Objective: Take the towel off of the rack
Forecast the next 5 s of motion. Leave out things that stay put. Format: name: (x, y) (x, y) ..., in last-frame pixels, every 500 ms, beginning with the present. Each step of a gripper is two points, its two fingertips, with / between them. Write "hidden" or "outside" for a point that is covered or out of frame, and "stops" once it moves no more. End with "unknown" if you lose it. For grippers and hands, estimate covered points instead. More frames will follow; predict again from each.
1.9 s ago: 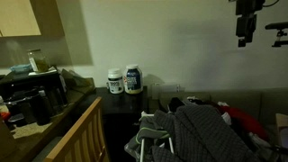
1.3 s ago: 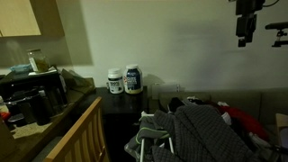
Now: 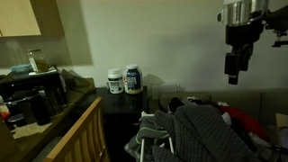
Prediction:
gripper: (243, 70)/(233, 82) (225, 88)/(215, 102) (209, 90)/(199, 103) (192, 99)/(182, 113) (187, 106)/(176, 120) (190, 108)/(178, 120) (201, 104)/(186, 115) (210, 109)/(195, 121) (211, 111)/(197, 124) (208, 117)/(199, 125) (203, 120)/(201, 122)

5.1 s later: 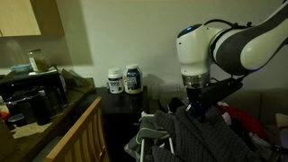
dark gray towel: (202, 139) (202, 137) (201, 133) (198, 129) (196, 128) (191, 124) (185, 119) (181, 115) (182, 114) (183, 112) (184, 111)
gripper: (203, 120)/(201, 122) (200, 114)/(199, 114) (191, 93)/(190, 94) (183, 81)/(182, 81) (180, 77)/(179, 78) (179, 72)/(179, 72) (180, 68)/(179, 68) (182, 65)/(181, 66) (195, 61)/(194, 61) (208, 58)/(207, 59) (206, 60)/(205, 60)

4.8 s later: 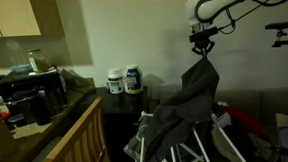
dark gray towel: (184, 111) (184, 111) (183, 112) (179, 112) (177, 111) (183, 110) (185, 110) (185, 111) (185, 112) (185, 117) (185, 121)
gripper: (206, 59)/(205, 59) (206, 60)/(205, 60) (203, 62)/(203, 62) (193, 66)/(192, 66) (190, 67)/(189, 67) (189, 69)/(188, 69) (188, 70)/(188, 70) (188, 71)/(188, 71) (189, 71)/(187, 71) (191, 70)/(184, 71) (191, 69)/(182, 71)

